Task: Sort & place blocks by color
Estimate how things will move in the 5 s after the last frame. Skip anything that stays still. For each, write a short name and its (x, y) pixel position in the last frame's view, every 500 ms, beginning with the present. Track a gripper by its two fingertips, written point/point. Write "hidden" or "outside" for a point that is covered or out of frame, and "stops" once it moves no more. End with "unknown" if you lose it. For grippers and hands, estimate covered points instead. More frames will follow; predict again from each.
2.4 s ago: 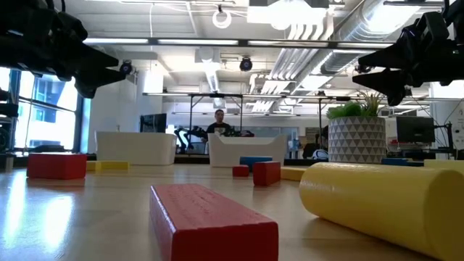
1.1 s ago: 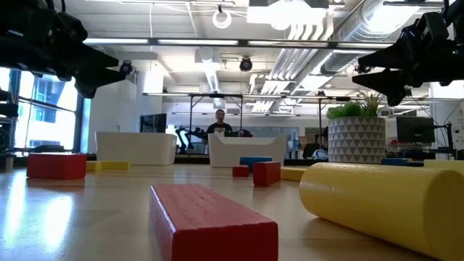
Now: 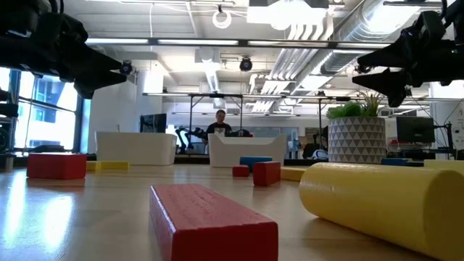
blue block: (256, 164) (256, 164) (256, 164) (256, 164) (256, 164) (256, 164) (256, 164) (256, 164) (256, 164) (256, 164) (257, 153)
robot's right gripper: (355, 63)/(351, 80) (352, 58)/(352, 73) (359, 31)/(356, 49) (361, 0)/(355, 20) (314, 13)/(316, 28) (275, 38)/(279, 51) (263, 91)/(267, 98) (256, 139)/(259, 138) (256, 160)/(260, 156) (259, 167)/(264, 163) (260, 167)/(263, 166)

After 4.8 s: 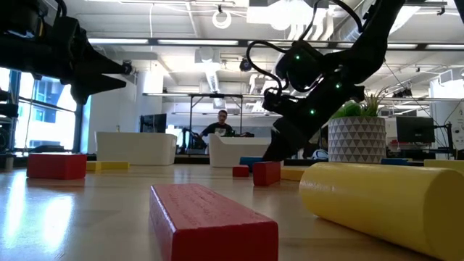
blue block: (256, 164) (258, 136) (260, 108) (262, 80) (260, 76) (257, 93) (253, 115) (250, 138) hidden hidden hidden
robot's left gripper: (126, 84)/(126, 72) (126, 84)/(126, 72) (126, 83)/(126, 73) (126, 83)/(126, 73) (126, 83)/(126, 73) (126, 83)/(126, 73) (126, 83)/(126, 73) (126, 84)/(126, 74) (127, 64)/(127, 56) (132, 81)/(134, 77) (138, 110)/(139, 110)
robot's right gripper: (259, 167)/(263, 165) (259, 159)/(261, 159) (259, 111)/(263, 112) (263, 81)/(268, 83) (256, 73)/(261, 75) (257, 103)/(262, 104) (253, 133)/(258, 133) (251, 133)/(260, 133) (250, 113)/(259, 115) (245, 88)/(254, 91) (247, 85)/(255, 88)

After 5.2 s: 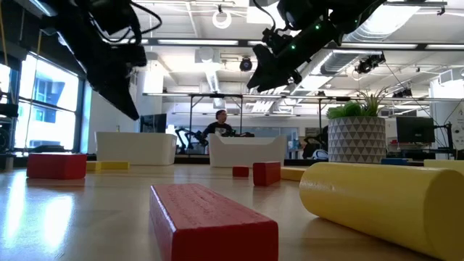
flat yellow block: (112, 166) (112, 166) (112, 166) (112, 166) (126, 151) (139, 135) (152, 120) (149, 119) (147, 122) (146, 129) hidden
robot's left gripper: (137, 120)/(137, 121) (124, 139)/(123, 142) (116, 156)/(112, 161) (111, 166)/(108, 171) (110, 169)/(109, 170) (140, 142)/(140, 143) (152, 118)/(154, 119) (149, 117)/(151, 118) (145, 119)/(148, 120) (144, 128)/(148, 130) (140, 126)/(146, 129)
robot's right gripper: (248, 87)/(257, 90) (249, 88)/(257, 91) (249, 89)/(257, 92) (249, 89)/(257, 92) (249, 89)/(258, 92) (248, 88)/(256, 92) (242, 83)/(251, 88) (240, 80)/(248, 85) stops

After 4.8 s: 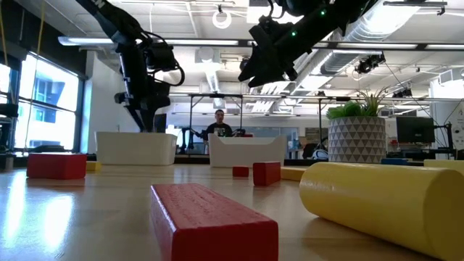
robot's left gripper: (143, 128)/(148, 130) (143, 126)/(149, 128) (151, 110)/(156, 110) (139, 106)/(137, 104) (118, 102)/(112, 96) (102, 96)/(89, 87) (104, 96)/(89, 90) (88, 116)/(68, 112) (78, 146)/(57, 145) (67, 174)/(46, 179) (67, 166)/(55, 168)

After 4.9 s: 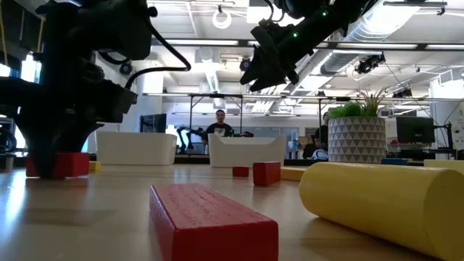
red rectangular block: (57, 165) (38, 134) (18, 104) (3, 79) hidden hidden hidden hidden hidden hidden hidden
robot's left gripper: (66, 172)/(53, 174) (69, 145)/(57, 145) (46, 110)/(31, 106) outside outside outside outside outside outside outside (53, 70)/(18, 57)
robot's right gripper: (241, 83)/(250, 89) (241, 83)/(249, 89) (241, 83)/(249, 91) (241, 84)/(250, 92) (244, 87)/(253, 96) (246, 82)/(255, 93) (249, 73)/(258, 87) (274, 96)/(285, 107) (317, 123)/(330, 127) (347, 131)/(364, 131) (379, 135)/(380, 132)

